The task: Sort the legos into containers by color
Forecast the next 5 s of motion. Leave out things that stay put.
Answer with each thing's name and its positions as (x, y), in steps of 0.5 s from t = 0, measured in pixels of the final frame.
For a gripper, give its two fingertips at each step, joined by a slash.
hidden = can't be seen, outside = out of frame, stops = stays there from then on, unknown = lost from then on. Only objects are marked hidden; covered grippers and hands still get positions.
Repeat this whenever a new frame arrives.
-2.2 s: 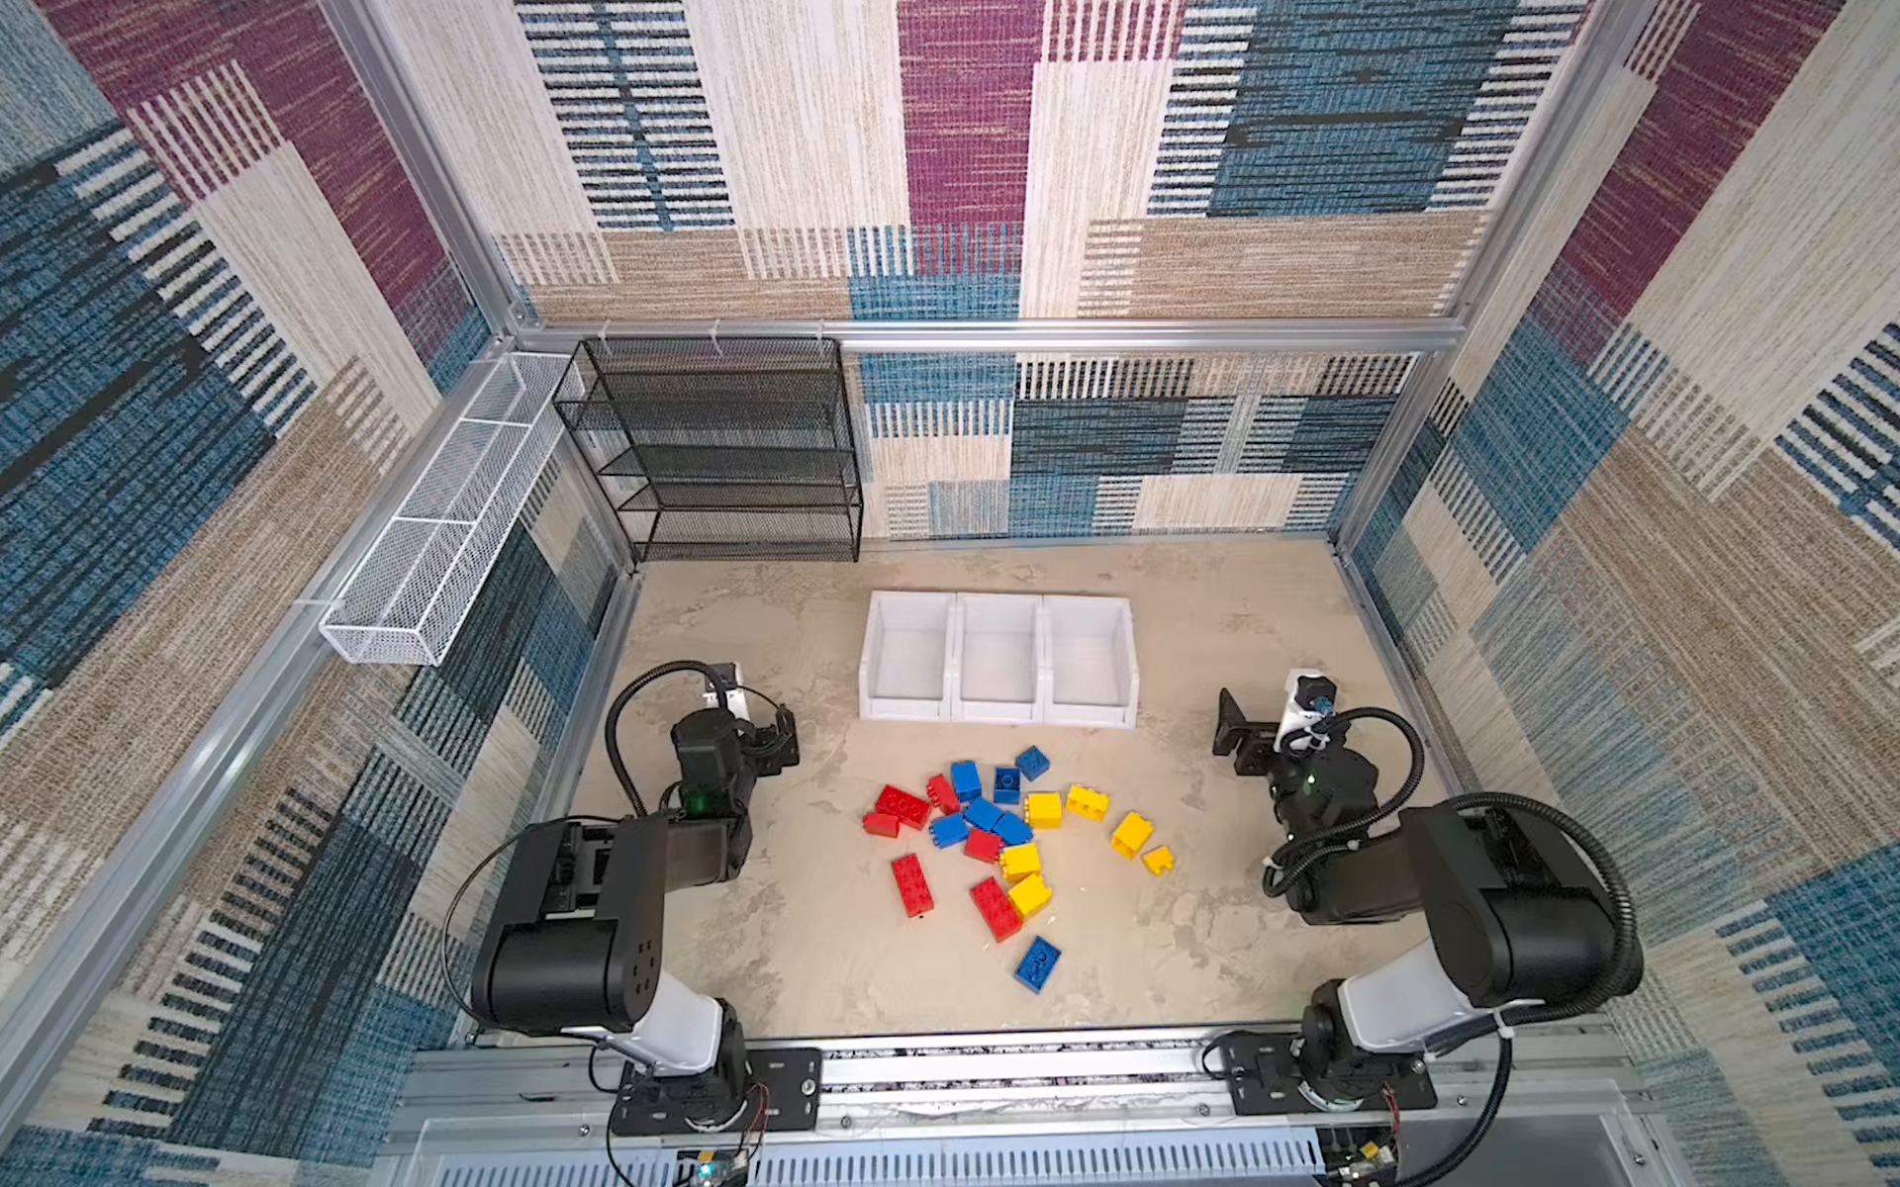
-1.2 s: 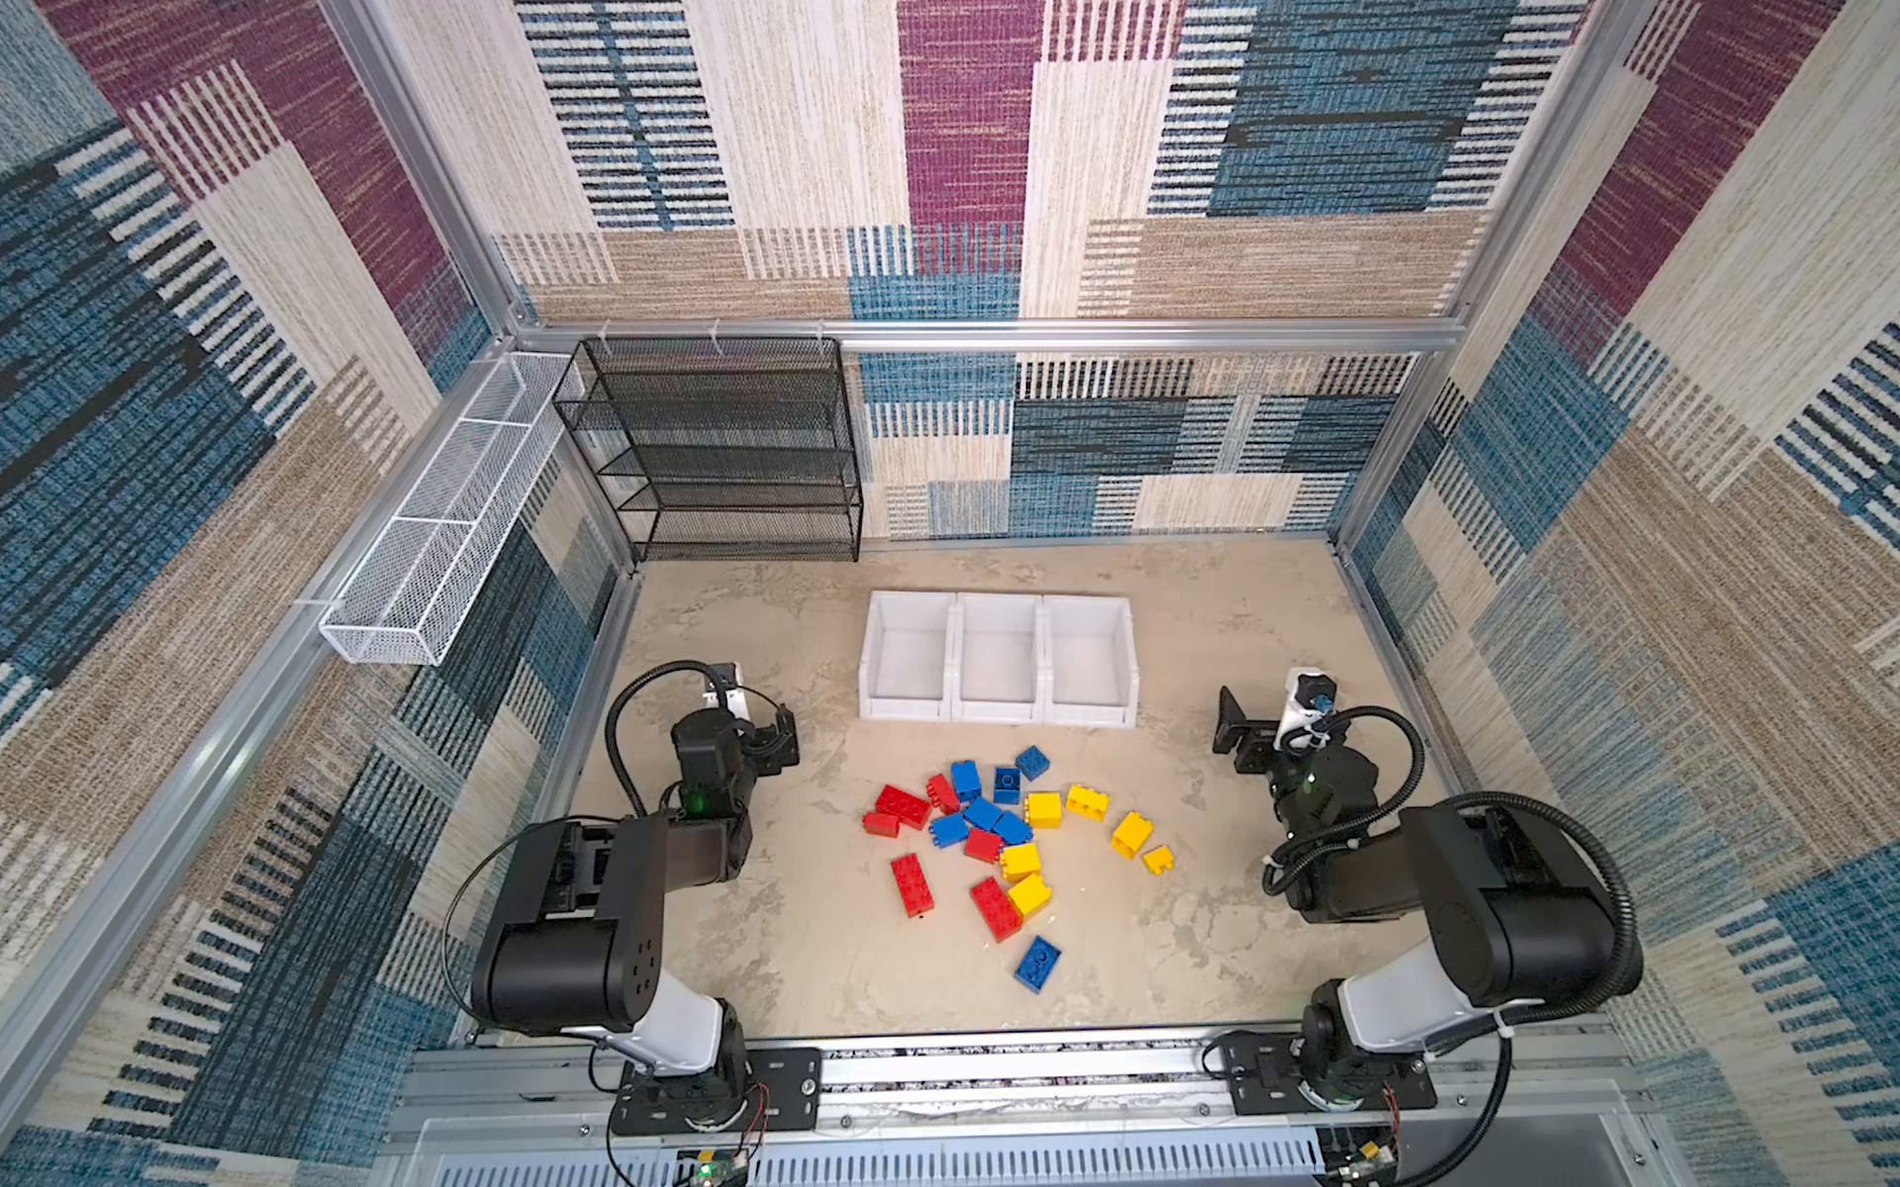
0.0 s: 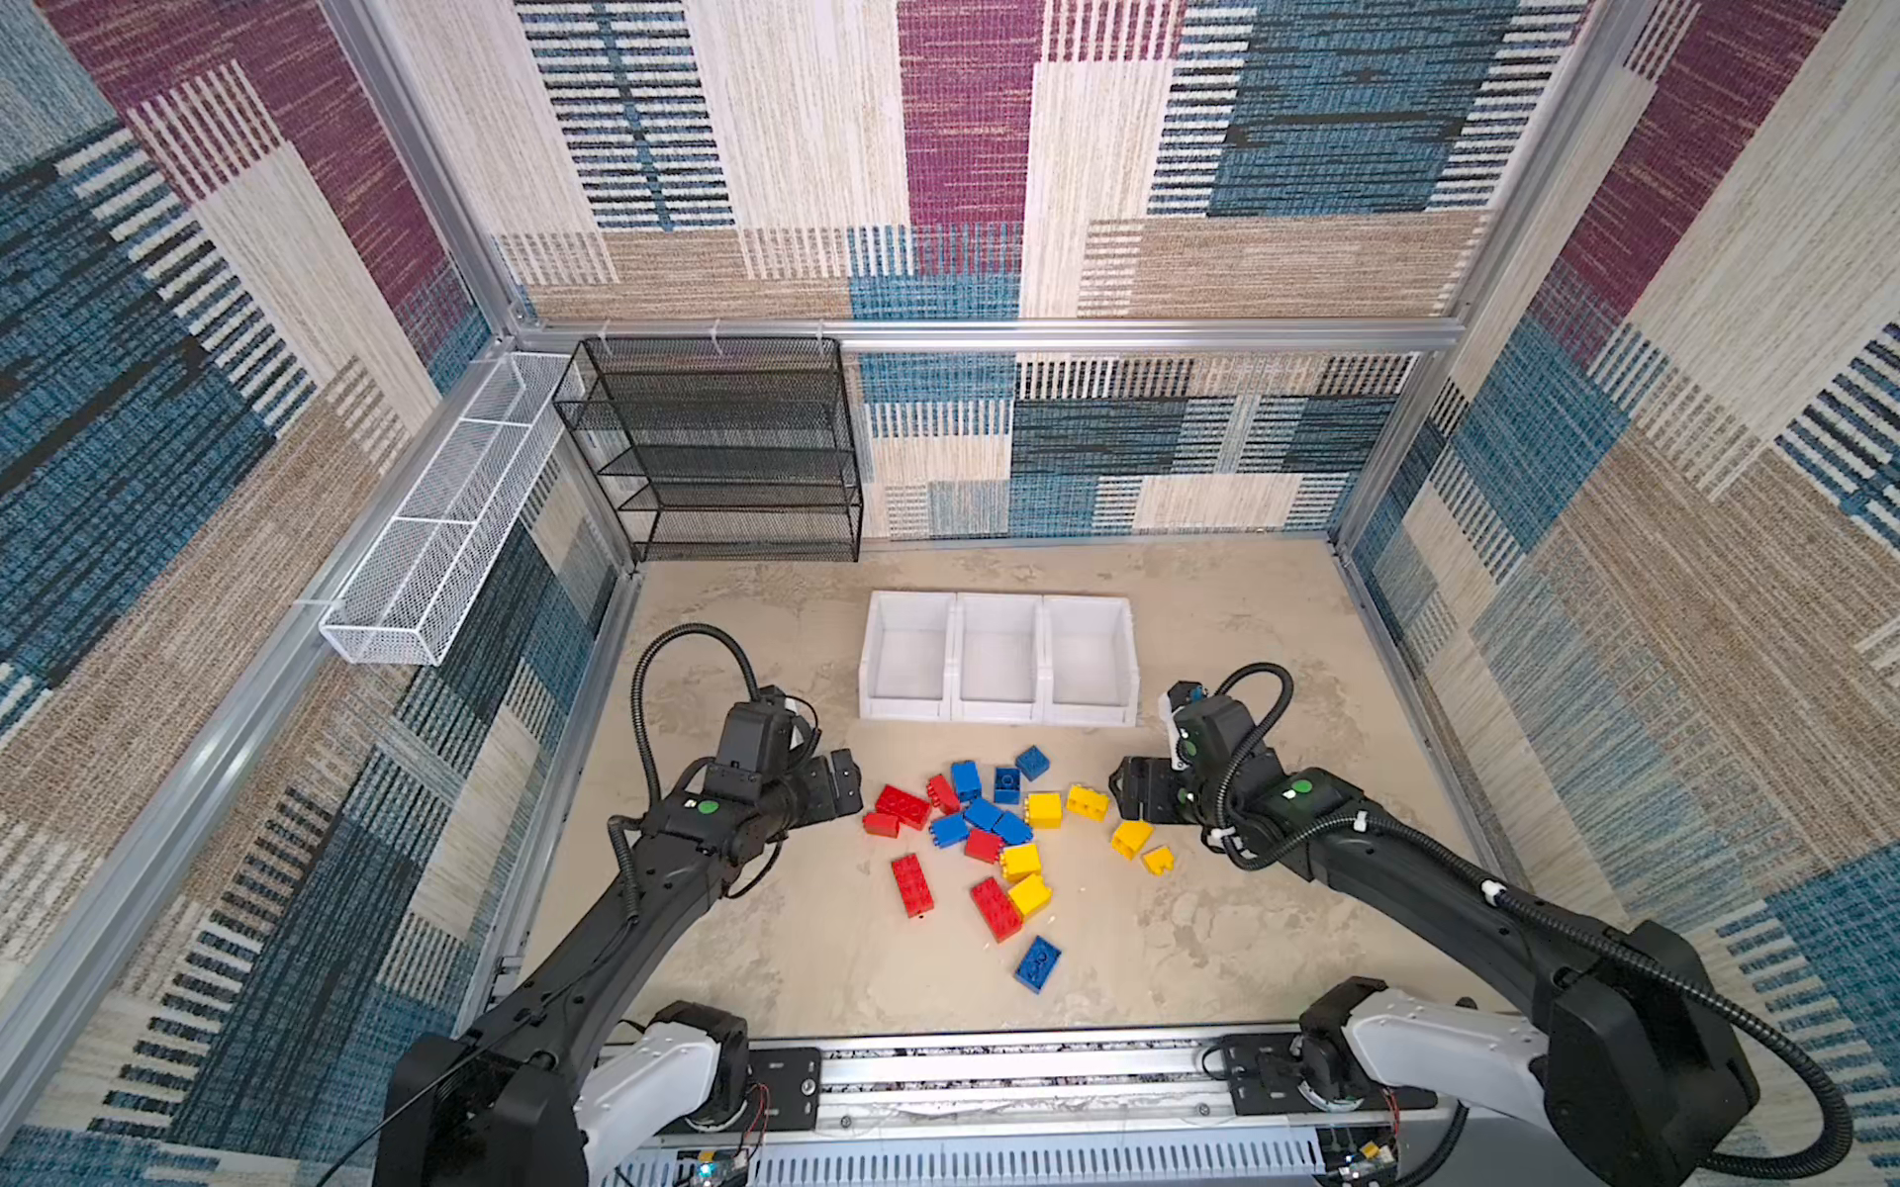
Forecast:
yellow lego brick: (1131, 834) (1131, 834) (1132, 836) (1135, 837) (1137, 834) hidden (1083, 676) stops
robot's left gripper: (787, 793)/(858, 775) (810, 812)/(878, 795) (816, 817)/(884, 800) (820, 817)/(887, 801) (819, 820)/(886, 802) (817, 827)/(884, 808) (820, 836)/(884, 817) (829, 838)/(888, 821) (853, 818)/(912, 815) (857, 821)/(903, 826) (867, 811)/(899, 815)
robot's right gripper: (1111, 784)/(1171, 787) (1114, 826)/(1165, 832) (1113, 822)/(1154, 828) (1123, 830)/(1150, 833) (1116, 795)/(1141, 798) (1087, 651)/(1110, 653) (1069, 655)/(1094, 655) (1064, 654)/(1103, 654) (1086, 677)/(1128, 678) (1088, 693)/(1130, 696) (1096, 704)/(1138, 708)

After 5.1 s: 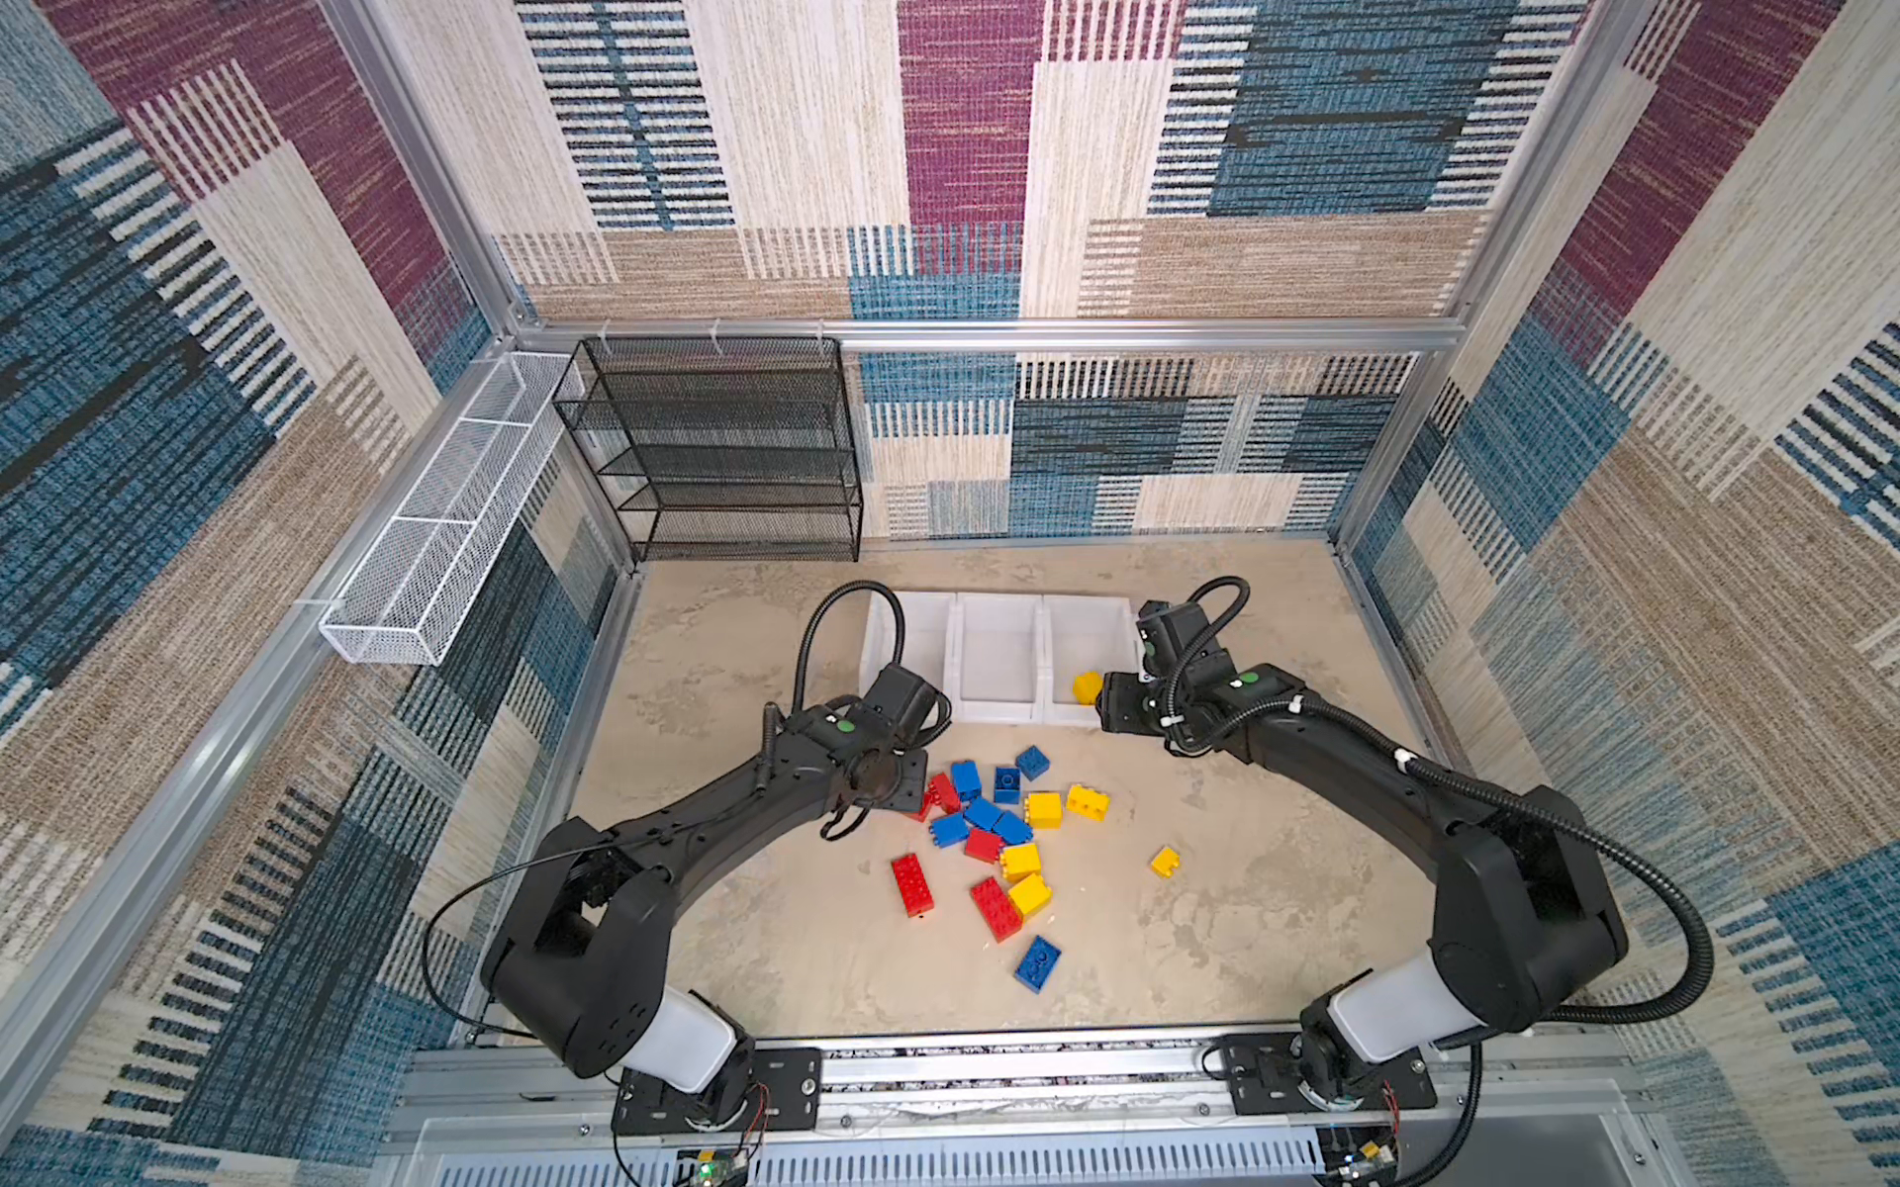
blue lego brick: (1006, 783) (1006, 783) (1006, 783) (1006, 783) (1006, 783) (1006, 783) hidden hidden hidden hidden (984, 678)
robot's left gripper: (875, 781)/(907, 785) (878, 674)/(908, 677) (876, 673)/(915, 679) (871, 669)/(918, 674) (825, 766)/(876, 762) (803, 827)/(853, 812) (805, 834)/(855, 818) (809, 833)/(857, 816) (810, 834)/(857, 816) (819, 849)/(865, 830) (834, 858)/(881, 842)
robot's right gripper: (1098, 703)/(1140, 707) (1109, 708)/(1152, 714) (1115, 715)/(1159, 723) (1112, 713)/(1158, 721) (1058, 737)/(1102, 738) (995, 773)/(1038, 767) (988, 787)/(1023, 782) (997, 786)/(1021, 782) (976, 721)/(999, 717) (983, 668)/(1006, 664) (982, 664)/(1022, 657)

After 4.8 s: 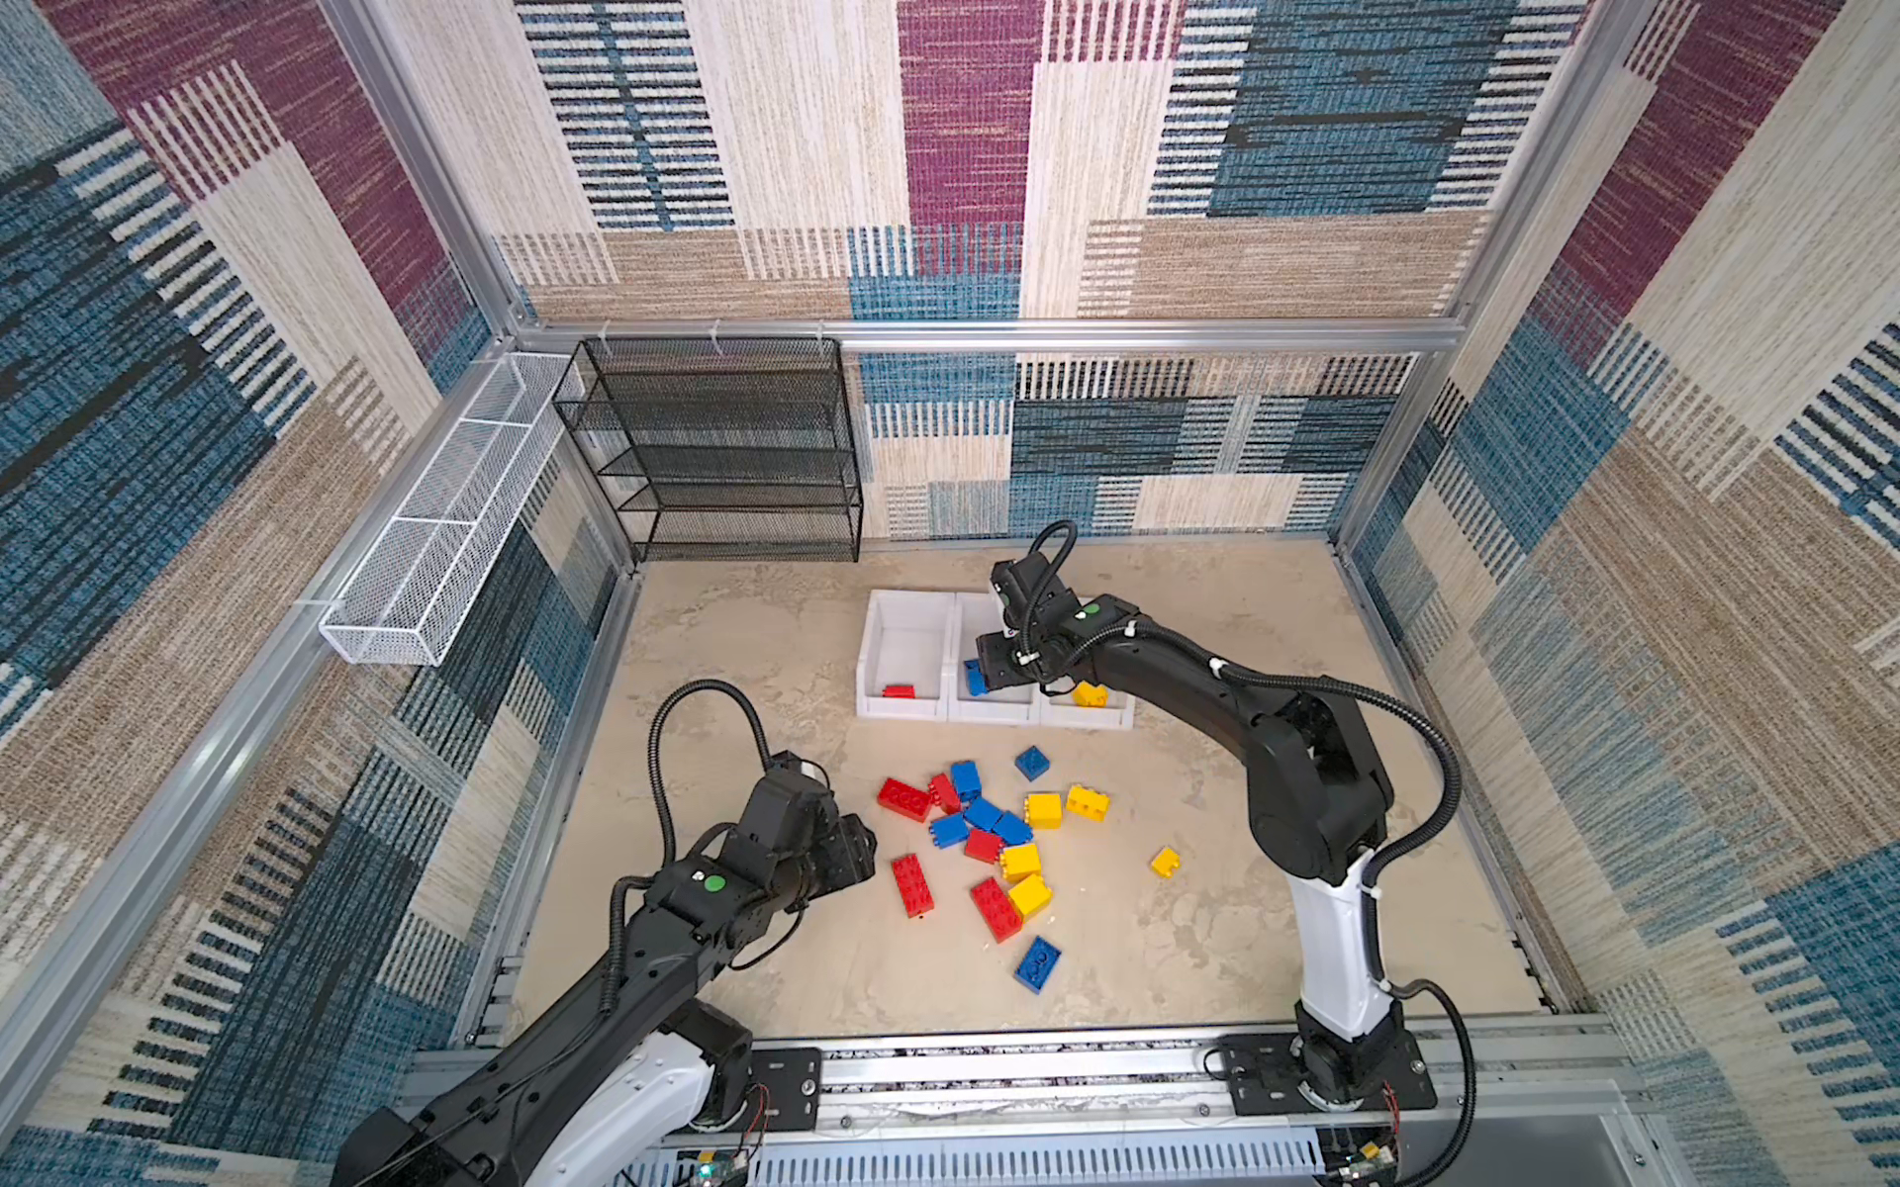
long red lego brick: (911, 884) (911, 884) (911, 884) (911, 884) (914, 887) (914, 792) (904, 669) (918, 664) stops
robot's left gripper: (826, 858)/(873, 840) (849, 858)/(899, 845) (880, 875)/(932, 865) (909, 874)/(949, 872) (913, 876)/(938, 878) (910, 763)/(935, 763) (901, 648)/(923, 650) (900, 644)/(930, 648) (889, 649)/(926, 653) (867, 680)/(908, 682) (836, 773)/(879, 765)
robot's right gripper: (980, 666)/(1018, 659) (991, 667)/(1032, 661) (1025, 706)/(1066, 702) (1044, 734)/(1086, 731) (1044, 733)/(1086, 732) (1048, 726)/(1091, 725) (1056, 722)/(1098, 722) (1065, 727)/(1108, 728) (1070, 733)/(1114, 735) (1080, 768)/(1124, 769) (1076, 792)/(1120, 784)

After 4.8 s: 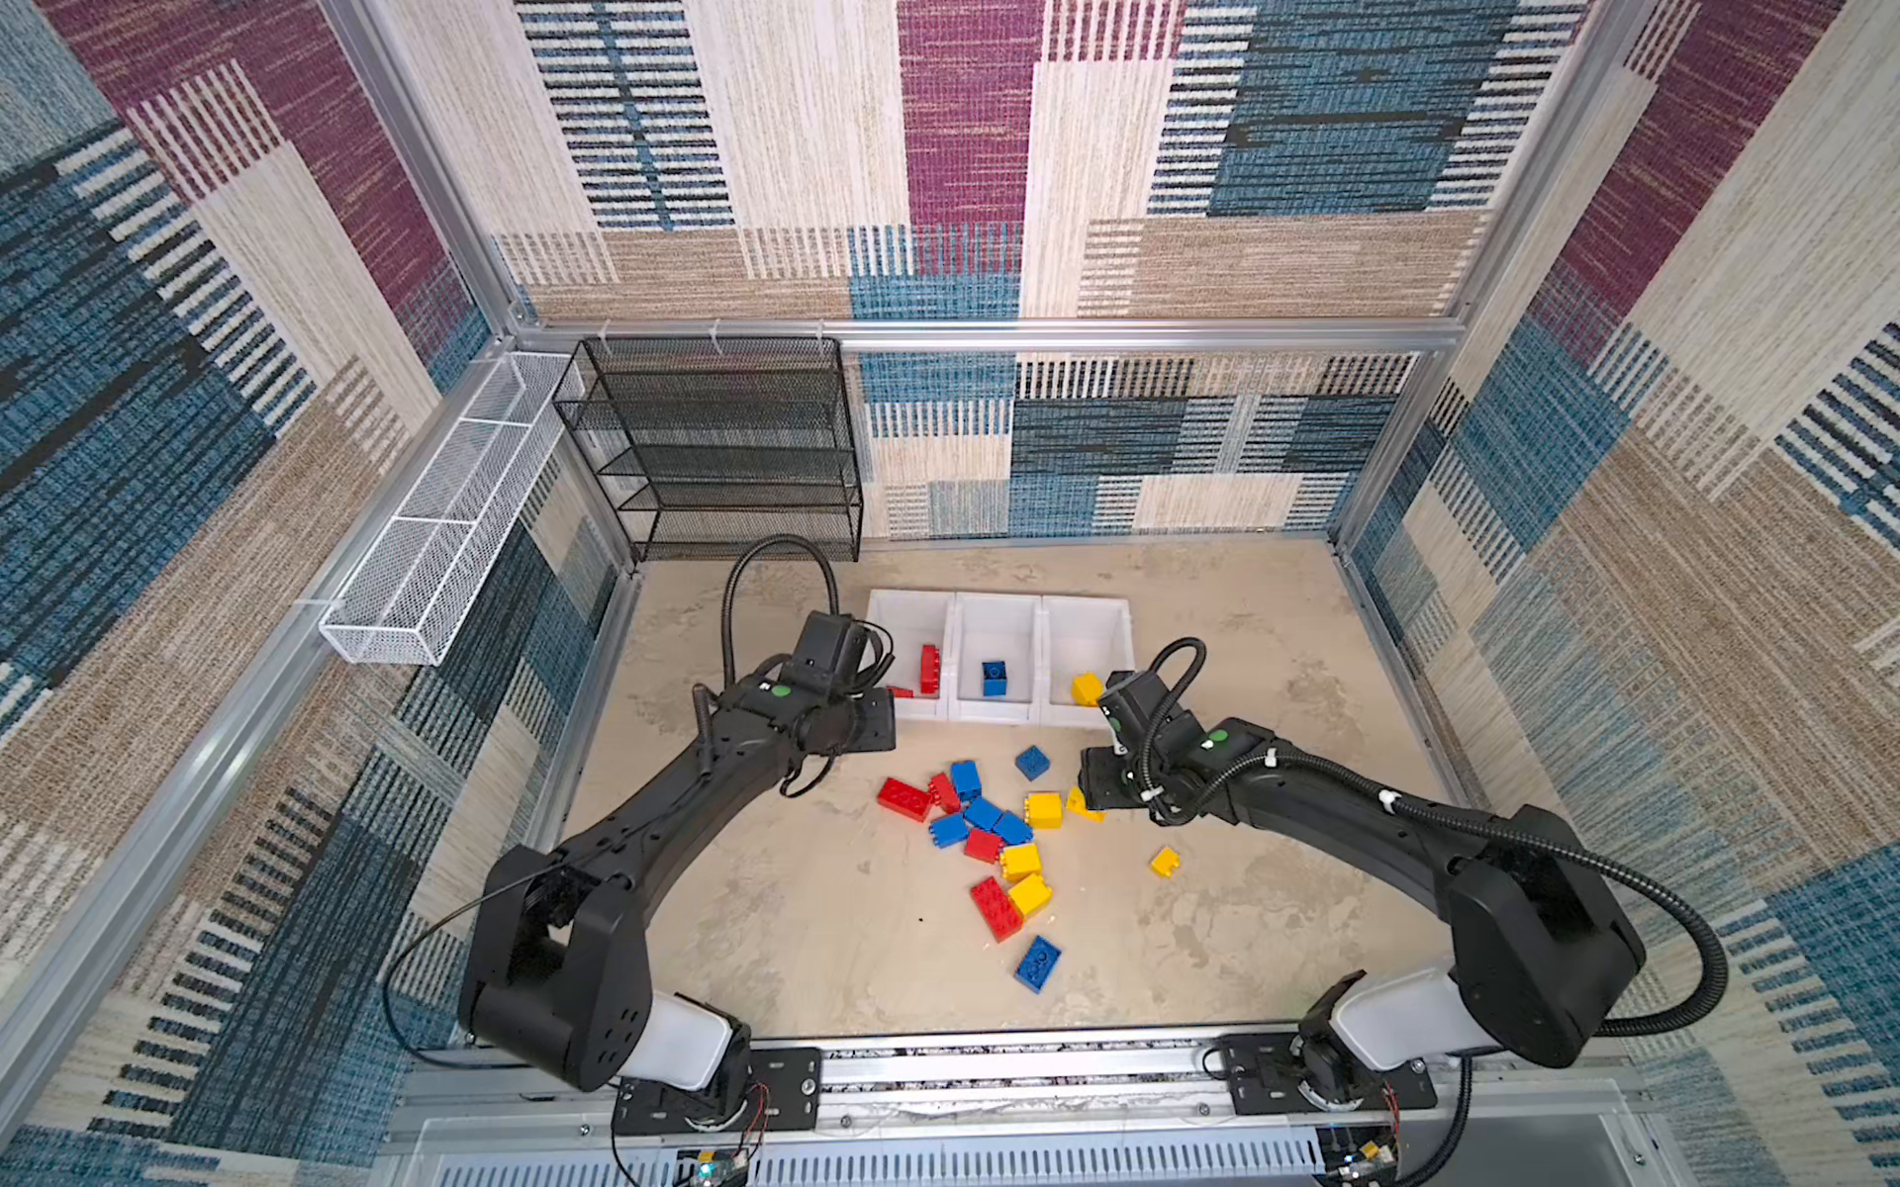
yellow lego brick: (1089, 801) hidden hidden hidden hidden hidden (1066, 685) stops
robot's left gripper: (850, 726)/(893, 723) (826, 796)/(869, 784) (827, 799)/(869, 786) (834, 798)/(876, 785) (835, 796)/(876, 783) (832, 800)/(874, 787) (830, 819)/(872, 805) (833, 824)/(876, 809) (857, 821)/(906, 808) (879, 818)/(925, 792) (870, 812)/(912, 782)
robot's right gripper: (1080, 783)/(1124, 781) (1077, 800)/(1118, 788) (1071, 801)/(1107, 788) (1074, 797)/(1094, 790) (1078, 790)/(1094, 785) (1074, 675)/(1092, 672) (1055, 667)/(1083, 666) (1056, 662)/(1089, 661) (1072, 685)/(1106, 685) (1084, 712)/(1119, 711) (1084, 718)/(1118, 716)

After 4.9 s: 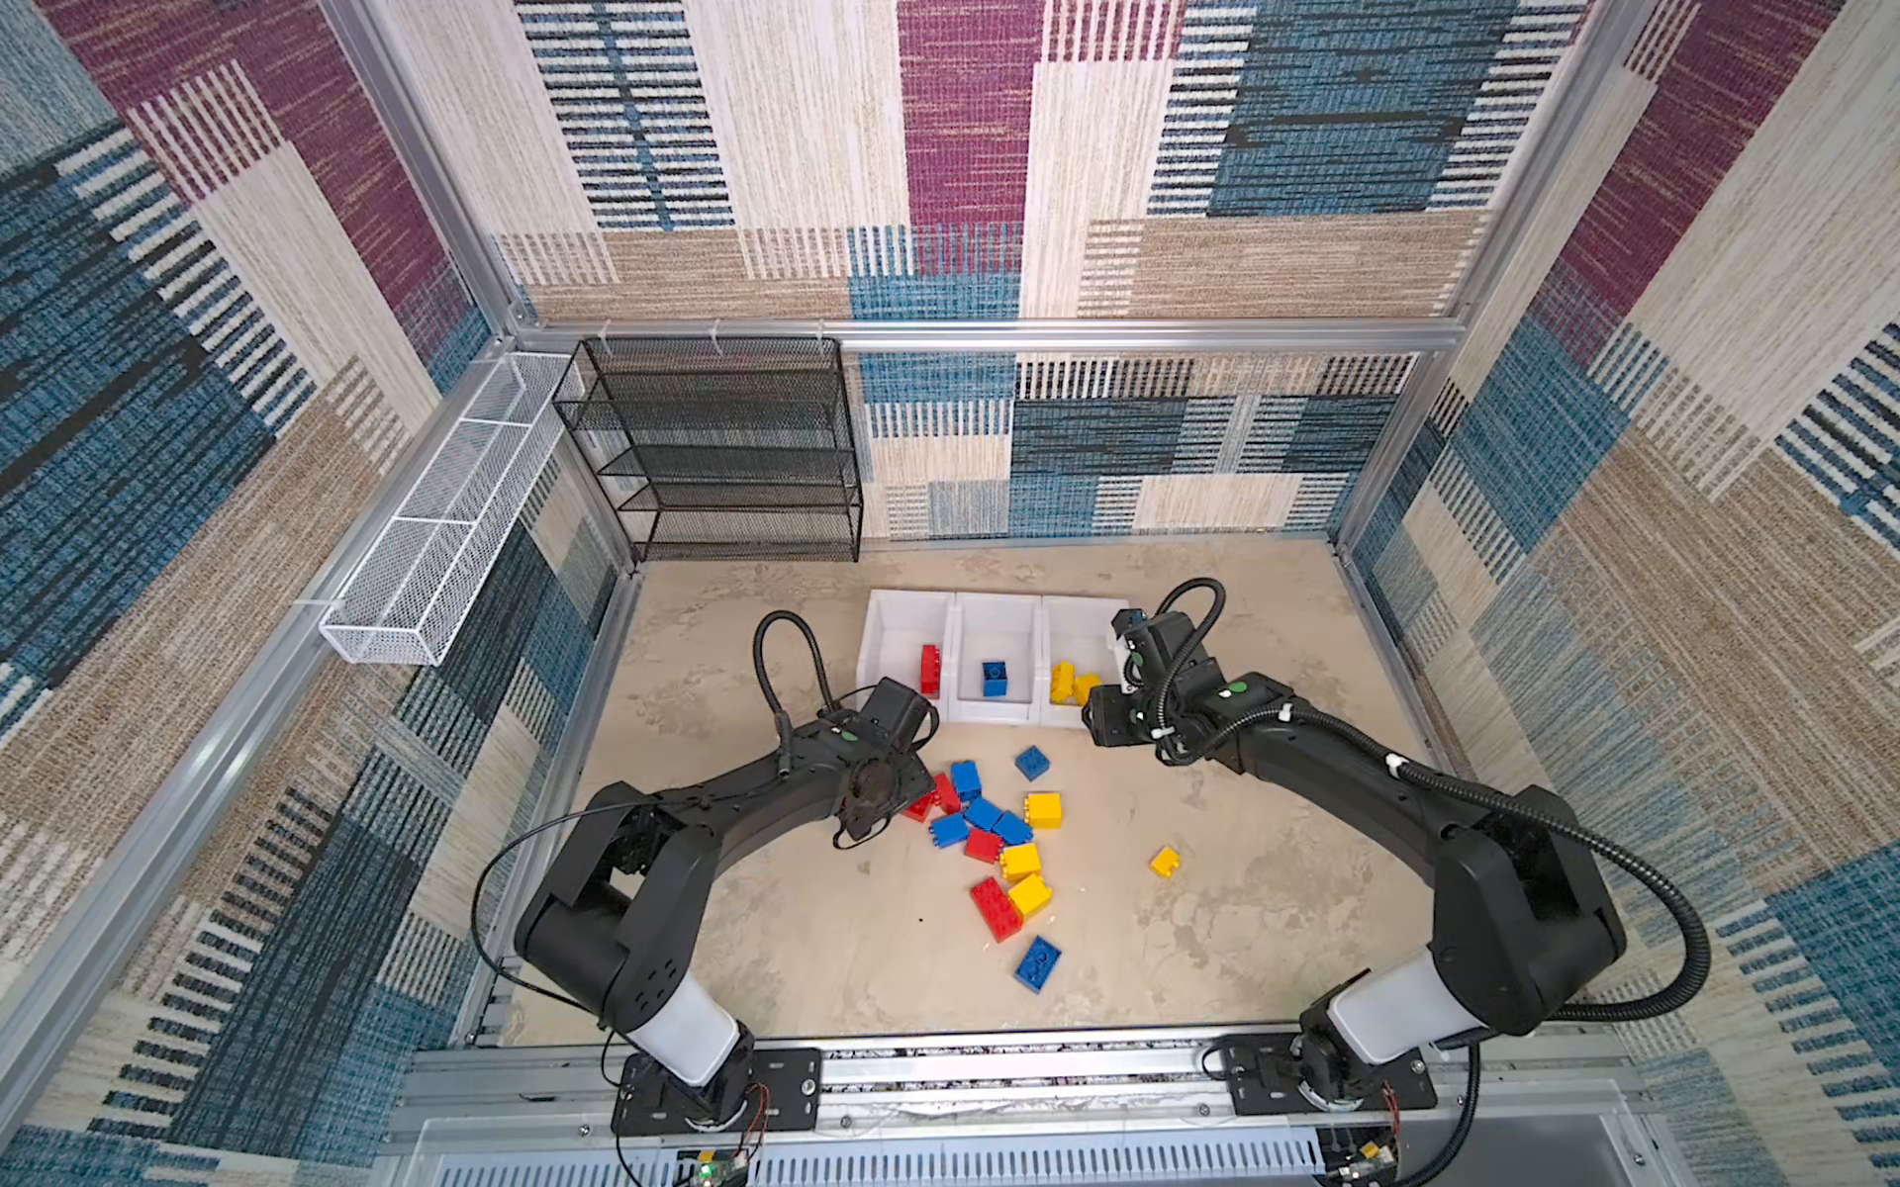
long red lego brick: (902, 798) (905, 803) (902, 813) (905, 733) (902, 668) stops
robot's left gripper: (871, 812)/(914, 782) (872, 811)/(910, 786) (885, 811)/(909, 796) (898, 757)/(920, 746) (890, 634)/(912, 627) (880, 643)/(914, 634) (865, 678)/(902, 668) (826, 762)/(866, 748) (805, 815)/(843, 796) (809, 820)/(848, 800) (826, 807)/(864, 788)
robot's right gripper: (1083, 716)/(1118, 713) (1088, 729)/(1122, 727) (1091, 731)/(1124, 729) (1095, 732)/(1128, 730) (1107, 732)/(1139, 732) (1114, 733)/(1149, 733) (1113, 738)/(1147, 738) (1059, 780)/(1101, 776) (1020, 807)/(1063, 801) (1026, 806)/(1053, 802) (1043, 745)/(1073, 742)

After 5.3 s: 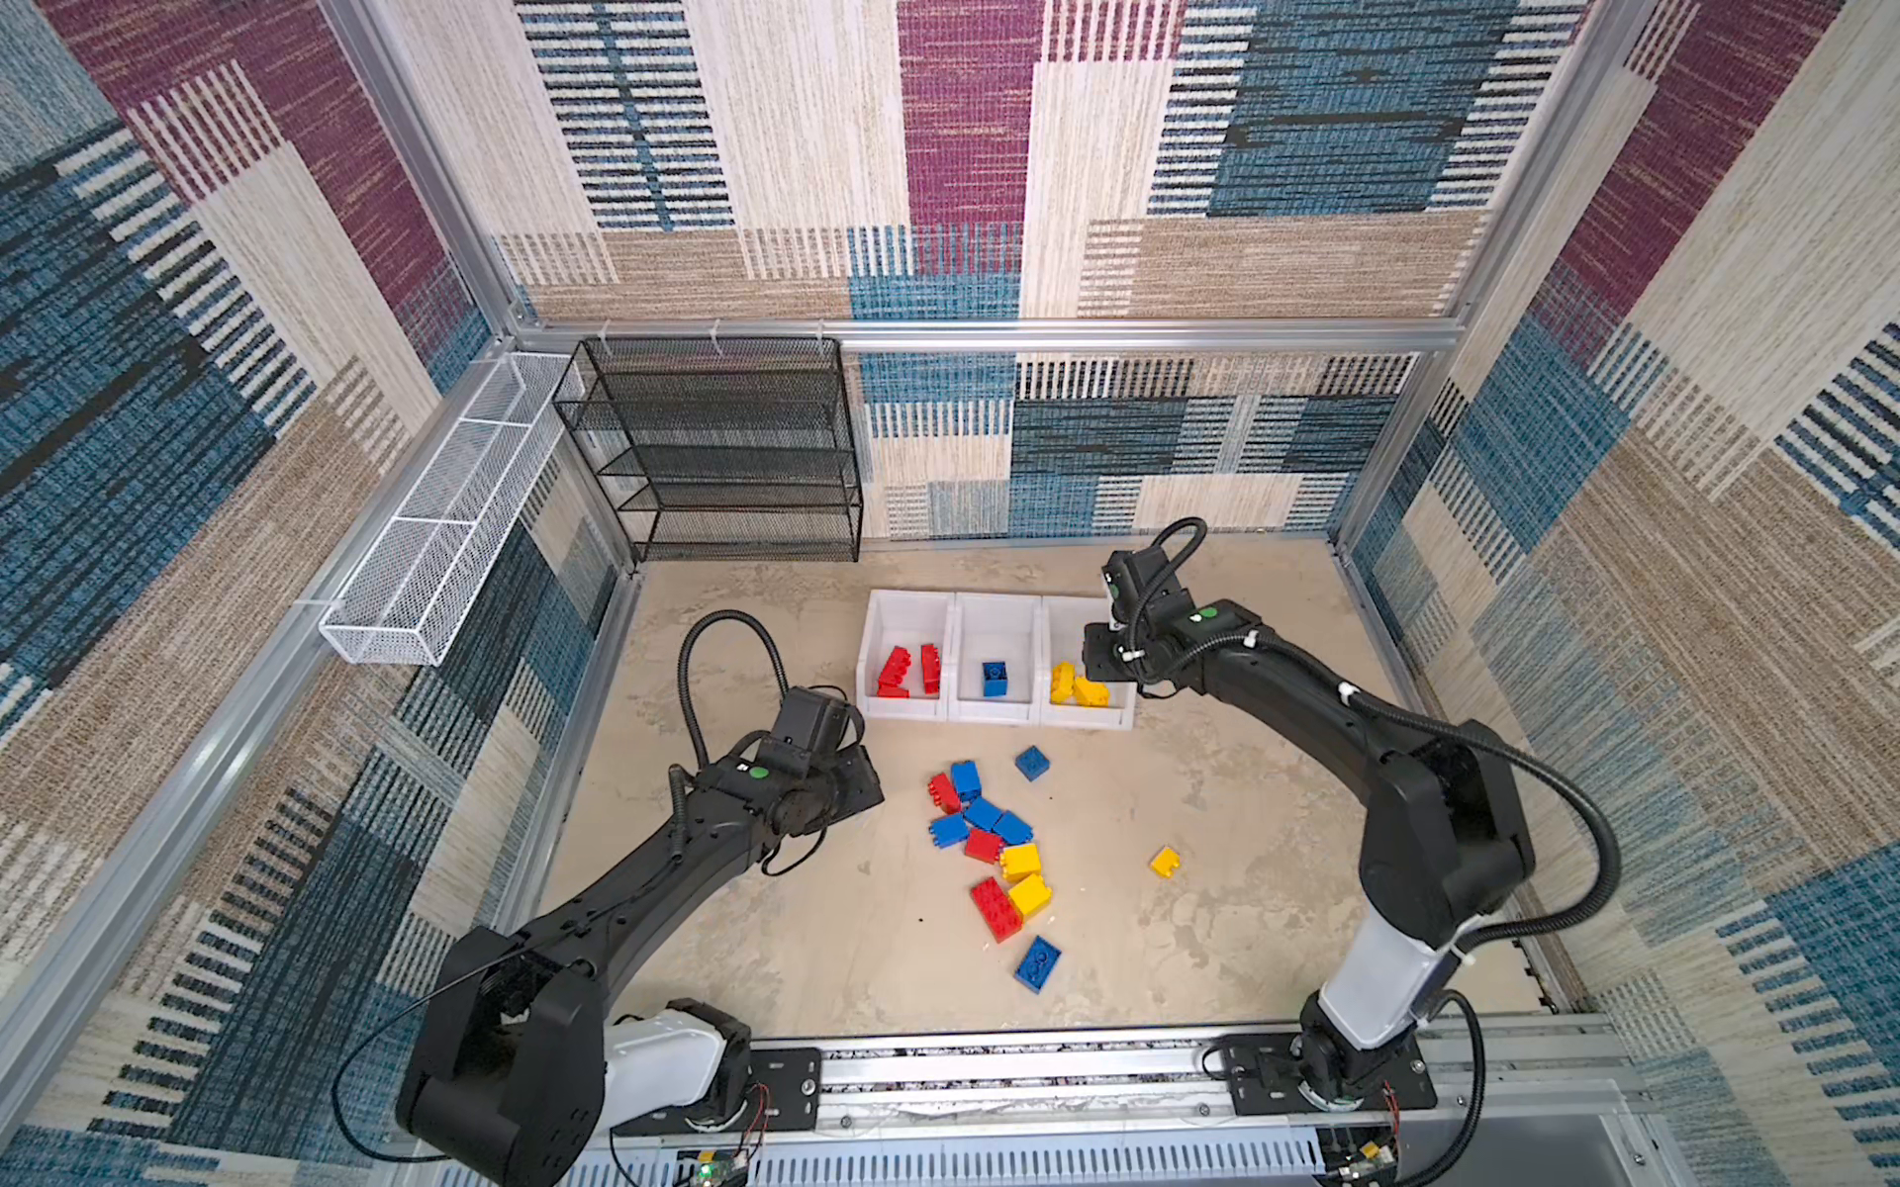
small red lego brick: (944, 792) (944, 792) (944, 792) (944, 792) hidden hidden hidden hidden hidden hidden (911, 677)
robot's left gripper: (838, 797)/(876, 780) (857, 808)/(898, 794) (866, 810)/(907, 797) (885, 799)/(931, 788) (916, 797)/(956, 789) (932, 798)/(963, 794) (925, 809)/(953, 805) (935, 794)/(953, 793) (926, 731)/(943, 730) (898, 641)/(913, 641) (886, 647)/(922, 646)
robot's right gripper: (1084, 657)/(1113, 657) (1073, 642)/(1100, 642) (1068, 641)/(1108, 641) (1082, 657)/(1123, 657) (1093, 676)/(1135, 677) (1101, 685)/(1143, 687) (1108, 695)/(1150, 698) (1110, 698)/(1152, 701) (1114, 697)/(1155, 700) (1121, 699)/(1162, 703) (1125, 700)/(1171, 704)

